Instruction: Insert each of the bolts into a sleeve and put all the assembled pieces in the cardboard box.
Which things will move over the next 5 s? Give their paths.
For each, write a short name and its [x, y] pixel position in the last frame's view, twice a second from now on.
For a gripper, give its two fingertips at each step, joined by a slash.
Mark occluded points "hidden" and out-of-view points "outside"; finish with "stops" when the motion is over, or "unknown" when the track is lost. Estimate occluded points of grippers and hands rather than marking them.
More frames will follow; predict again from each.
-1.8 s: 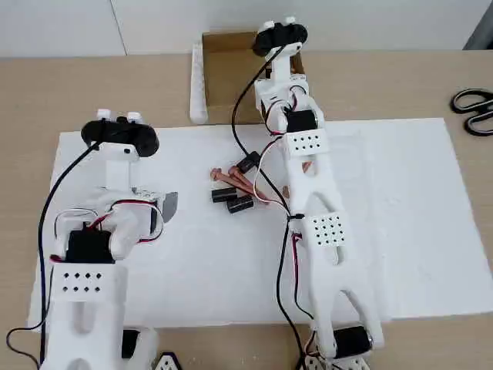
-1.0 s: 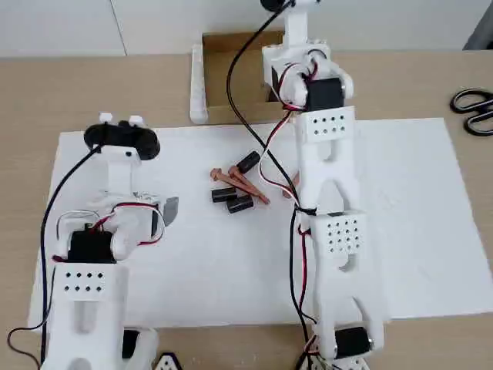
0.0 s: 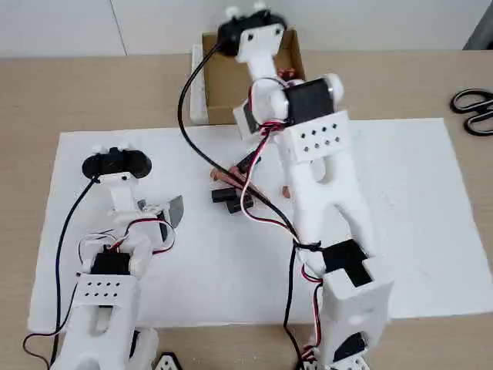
black sleeve: [248, 162] [248, 162] [248, 162] [248, 162] [247, 164] [245, 167] [268, 143] [322, 135] [393, 142] [437, 147] [439, 148]
copper bolt: [297, 177] [297, 177] [297, 177] [297, 177] [297, 177] hidden [288, 166] stops
black sleeve: [224, 195] [224, 195] [224, 195] [224, 195] [224, 195] [222, 196] [224, 202] stops
black sleeve: [240, 203] [240, 203] [240, 203] [240, 203] [240, 203] [240, 203] [243, 209] [245, 212] [245, 212] [245, 212] hidden
left gripper: [143, 200]/[182, 196] [143, 200]/[182, 195] [143, 200]/[182, 196] [148, 202]/[185, 198] [149, 202]/[187, 199] [149, 202]/[187, 199] [149, 202]/[187, 199] [178, 189]/[214, 189] [226, 167]/[259, 173] [257, 155]/[288, 165] [265, 158]/[293, 168]
right gripper: [240, 133]/[271, 119] [233, 144]/[263, 143] [230, 149]/[260, 159] [233, 152]/[258, 167] [237, 157]/[256, 169] [238, 160]/[253, 172] [261, 136]/[276, 147] [315, 128]/[330, 138] [386, 135]/[402, 145] [430, 139]/[445, 150] [432, 140]/[448, 151]

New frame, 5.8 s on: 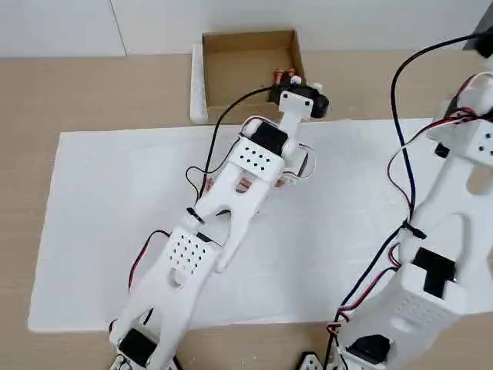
black sleeve: [443, 149] [443, 149] [443, 149] [443, 149] [443, 150] [440, 150] [423, 148] [402, 146] [398, 146] [393, 145] [391, 145]
copper bolt: [288, 166] [289, 167] [296, 146] [277, 100] [239, 111] [208, 163] [194, 197] [176, 205] [175, 214] [178, 214] [180, 215]
left gripper: [278, 163]/[301, 173] [280, 169]/[294, 175] [287, 151]/[296, 157] [265, 105]/[273, 112] [225, 114]/[231, 123] [191, 162]/[195, 173] [178, 191]/[178, 202] [162, 199]/[162, 210] [162, 209]/[162, 220] [166, 206]/[166, 223] [169, 174]/[183, 193]
right gripper: [436, 141]/[451, 152] [436, 141]/[451, 152] [436, 141]/[451, 152] [436, 142]/[451, 152] [436, 142]/[451, 153] [433, 142]/[448, 153] [416, 140]/[431, 151] [395, 139]/[411, 148] [390, 139]/[406, 148] [386, 138]/[402, 148] [384, 138]/[400, 147]

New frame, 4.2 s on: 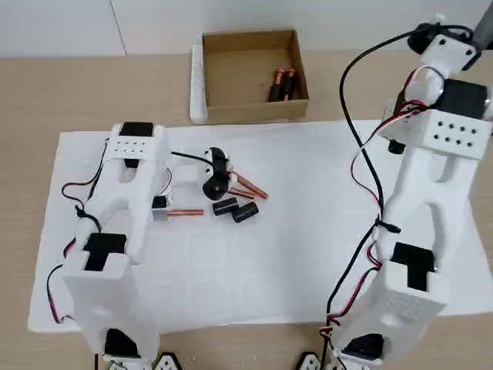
copper bolt: [176, 213] [180, 215] [180, 215] [180, 215] [180, 216] [180, 220] [180, 220] [181, 219] [177, 227] [173, 235] [168, 229]
left gripper: [164, 207]/[164, 218] [167, 205]/[167, 226] [169, 153]/[194, 172] [154, 137]/[187, 133] [153, 151]/[192, 130] [163, 221]/[196, 196] [169, 232]/[190, 213] [172, 232]/[190, 213] [166, 232]/[179, 218] [160, 231]/[169, 223] [162, 216]/[171, 215]

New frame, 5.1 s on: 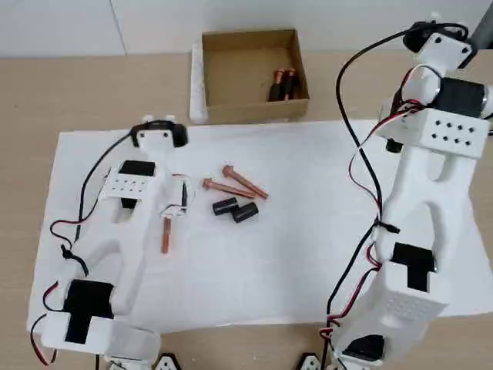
black sleeve: [394, 145] [394, 145] [394, 145] [394, 145] [387, 150] [381, 155] [375, 160] [324, 177] [289, 191] [278, 198] [268, 204]
copper bolt: [167, 227] [166, 222] [166, 222] [167, 223] [152, 188] [136, 154] [121, 119] [167, 125] [196, 130] [199, 133] [203, 138]
left gripper: [163, 212]/[173, 213] [163, 209]/[173, 211] [164, 210]/[174, 212] [165, 210]/[175, 213] [147, 178]/[160, 179] [129, 146]/[145, 145] [112, 113]/[129, 112] [159, 118]/[175, 117] [188, 121]/[204, 121] [190, 124]/[207, 124] [194, 129]/[212, 130]
right gripper: [387, 138]/[403, 147] [387, 138]/[403, 147] [386, 138]/[402, 147] [386, 138]/[402, 147] [378, 145]/[397, 151] [370, 151]/[391, 154] [362, 158]/[386, 157] [312, 178]/[333, 173] [278, 193]/[298, 186] [268, 200]/[287, 193] [258, 206]/[277, 198]

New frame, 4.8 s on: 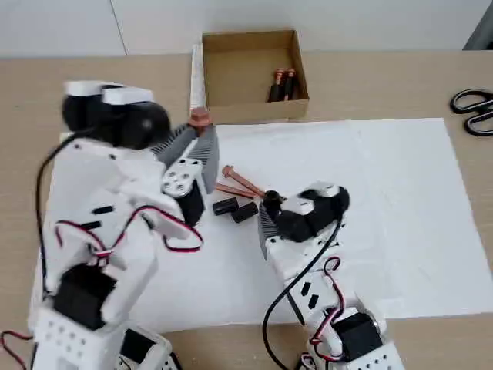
black sleeve: [272, 203] [262, 205] [251, 208] [241, 210] [242, 213] [242, 214] [241, 215] [241, 215] [242, 215] [242, 214] [245, 213]
copper bolt: [201, 134] [207, 144] [213, 153] [219, 163] [224, 166] [229, 174] [232, 181] [233, 188] [234, 197] [236, 207] [242, 211]
left gripper: [192, 126]/[210, 126] [198, 135]/[215, 136] [204, 144]/[221, 146] [210, 153]/[227, 156] [215, 156]/[232, 158] [221, 162]/[238, 166] [223, 170]/[240, 173] [222, 177]/[242, 181] [220, 185]/[244, 190] [218, 193]/[247, 199] [180, 190]/[217, 193]
right gripper: [262, 205]/[281, 197] [252, 208]/[271, 199] [242, 211]/[261, 201] [232, 214]/[250, 203] [232, 216]/[251, 204] [233, 217]/[252, 205] [232, 217]/[251, 205] [232, 217]/[251, 205] [232, 217]/[252, 205] stops

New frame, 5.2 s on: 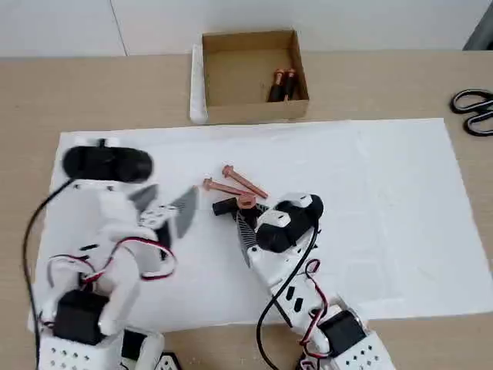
black sleeve: [247, 213] [317, 187] [330, 100] [287, 56] [273, 61] hidden [255, 101] stops
copper bolt: [246, 212] [316, 182] hidden hidden [273, 59] hidden [266, 98] stops
left gripper: [156, 186]/[196, 187] [74, 242]/[87, 236] [65, 241]/[78, 232] [66, 244]/[79, 235] [67, 244]/[80, 236] [68, 245]/[82, 237] [69, 246]/[83, 238] [68, 244]/[81, 236] [68, 244]/[81, 236] [66, 242]/[79, 233] [64, 240]/[77, 231]
right gripper: [237, 215]/[257, 206] [306, 188]/[327, 183] [320, 104]/[340, 97] [279, 59]/[296, 54] [263, 64]/[282, 60] [260, 65]/[283, 62] [263, 59]/[288, 57] [274, 69]/[303, 66] [282, 143]/[310, 139] [260, 149]/[285, 142] [238, 154]/[261, 145]

